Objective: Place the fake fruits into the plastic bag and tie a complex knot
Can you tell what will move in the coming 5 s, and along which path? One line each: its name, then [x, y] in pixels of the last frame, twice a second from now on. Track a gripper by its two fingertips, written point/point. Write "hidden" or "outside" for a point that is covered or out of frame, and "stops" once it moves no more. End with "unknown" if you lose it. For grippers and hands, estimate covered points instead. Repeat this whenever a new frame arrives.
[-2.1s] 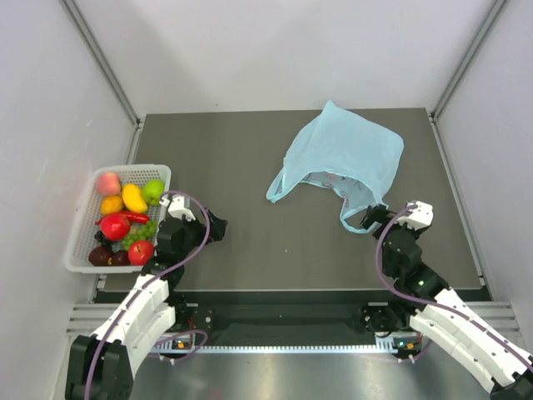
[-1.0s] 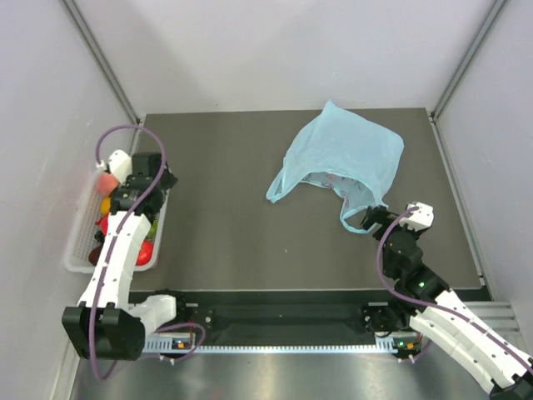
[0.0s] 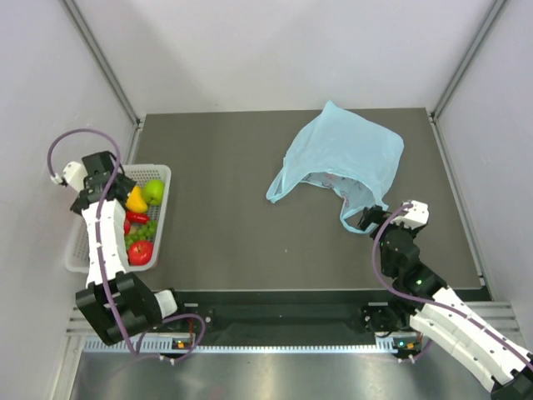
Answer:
light blue plastic bag: [343, 158] [343, 158] [343, 158] [343, 158] [343, 158] [343, 158] [343, 158] [343, 158] [343, 158] [337, 160] [326, 168]
red pomegranate: [115, 226] [115, 226] hidden [116, 226] [132, 220] [199, 194] [246, 193] [249, 194] [247, 193] [255, 201] [267, 207]
robot's left gripper: [107, 218]/[123, 192] [106, 238]/[119, 211] [119, 248]/[129, 222] [111, 244]/[119, 219] [122, 232]/[128, 210] [189, 193]/[204, 179] [239, 199]/[260, 192] [240, 196]/[261, 191] [234, 194]/[256, 190] [247, 210]/[266, 209] [266, 211]/[285, 211]
robot's right gripper: [366, 207]/[396, 216] [366, 207]/[395, 215] [366, 206]/[395, 215] [365, 206]/[394, 215] [365, 206]/[395, 214] [361, 206]/[392, 212] [350, 179]/[382, 175] [343, 186]/[368, 172] [358, 179]/[365, 174] [337, 161]/[337, 161] [322, 174]/[322, 174]

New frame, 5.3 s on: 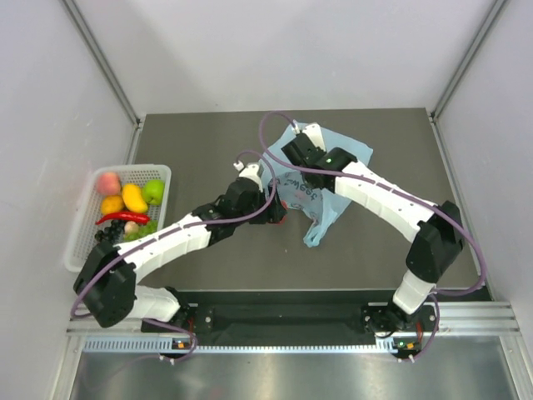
red pomegranate: [275, 212] [277, 191] [285, 182] hidden hidden [326, 204] stops
robot's left gripper: [264, 211]/[284, 211] [262, 178]/[281, 176] [282, 186]/[299, 183] [299, 195]/[316, 190] [311, 194]/[328, 191] [298, 201]/[322, 199] [277, 198]/[303, 200] [173, 191]/[201, 179] [136, 201]/[155, 179] [143, 202]/[158, 179] [147, 198]/[158, 179]
robot's right gripper: [319, 178]/[319, 178] [314, 184]/[314, 184] [306, 182]/[306, 182] [301, 184]/[301, 184] [312, 179]/[313, 179] [318, 178]/[318, 178] stops

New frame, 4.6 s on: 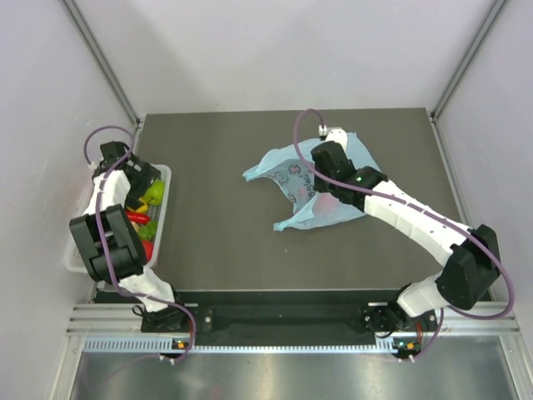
light blue plastic bag: [321, 180] [321, 180] [321, 180] [321, 180] [323, 180] [332, 182] stops
green apple: [153, 192] [154, 190] [164, 179] [235, 186] [290, 192] hidden hidden [332, 183] stops
robot's left gripper: [144, 203]/[158, 181] [148, 198]/[159, 178] [148, 188]/[161, 168] [222, 193]/[240, 181] [277, 192]/[298, 186] [304, 184]/[323, 178] [302, 183]/[327, 178] [279, 181]/[306, 180] [155, 187]/[178, 169] [124, 212]/[137, 193] [128, 214]/[132, 206]
robot's right gripper: [320, 179]/[320, 179] [321, 179]/[322, 179] [322, 180]/[322, 180] [320, 179]/[320, 179] [318, 181]/[318, 181] [318, 181]/[318, 181] [327, 175]/[328, 175] stops

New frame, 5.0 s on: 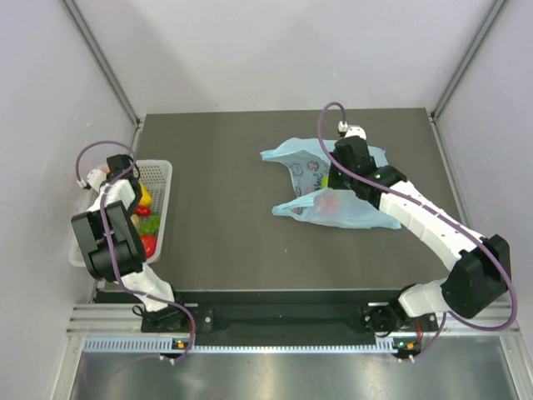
red pomegranate: [329, 202] [329, 202] [329, 202] [332, 202] [347, 204] stops
red chili pepper: [127, 210] [133, 194] [205, 173] [277, 177] hidden hidden hidden [340, 182] stops
pink peach: [108, 179] hidden [120, 183] [120, 183] [120, 183] [120, 183] [120, 183] [120, 183] hidden hidden hidden
robot's left gripper: [128, 214]/[132, 207] [133, 196]/[136, 191] [207, 173]/[211, 170] [286, 181]/[291, 179] [324, 188]/[329, 187] [328, 193]/[349, 190] [302, 187]/[325, 186] [195, 172]/[217, 160] [136, 202]/[153, 178] [144, 215]/[154, 195] [144, 209]/[151, 193]

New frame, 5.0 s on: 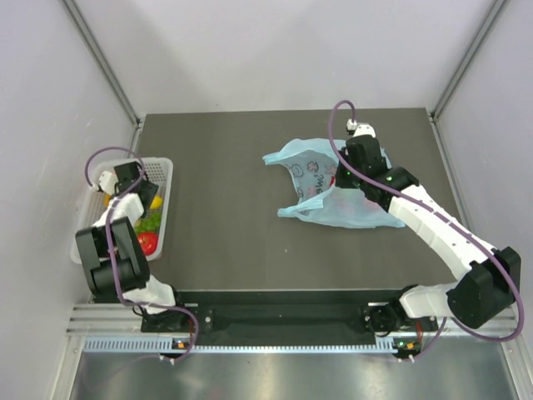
yellow mango: [144, 198] [174, 180] [247, 177] [302, 176] [321, 187] [325, 189] [335, 193] [335, 200] stops
pink peach: hidden hidden [158, 190] [157, 195] [152, 201] stops
robot's left gripper: [144, 209]/[151, 192] [174, 190]/[183, 175] [242, 180]/[256, 174] [300, 182]/[316, 181] [325, 197]/[342, 196] [327, 192]/[344, 191] [329, 195]/[352, 193] [303, 199]/[329, 198] [205, 180]/[231, 167] [129, 204]/[145, 181] [143, 215]/[156, 196]

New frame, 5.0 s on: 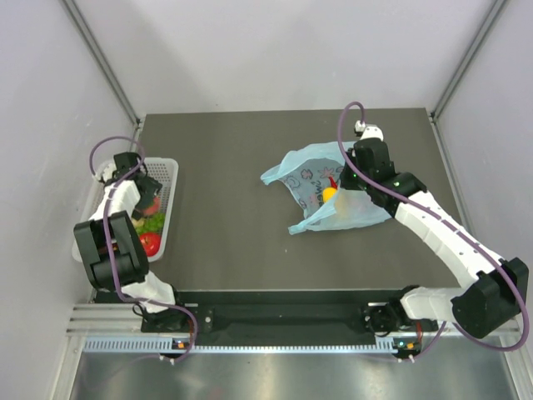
pink peach: [149, 203] [148, 196] [165, 164] [253, 174] [312, 179] [325, 175] [327, 174] [331, 177] stops
robot's left gripper: [142, 215]/[155, 195] [144, 209]/[155, 193] [156, 178]/[168, 162] [246, 178]/[262, 172] [301, 194]/[319, 193] [324, 181]/[341, 180] [316, 181]/[341, 180] [286, 191]/[311, 192] [186, 180]/[205, 169] [129, 209]/[144, 191] [128, 228]/[138, 212]

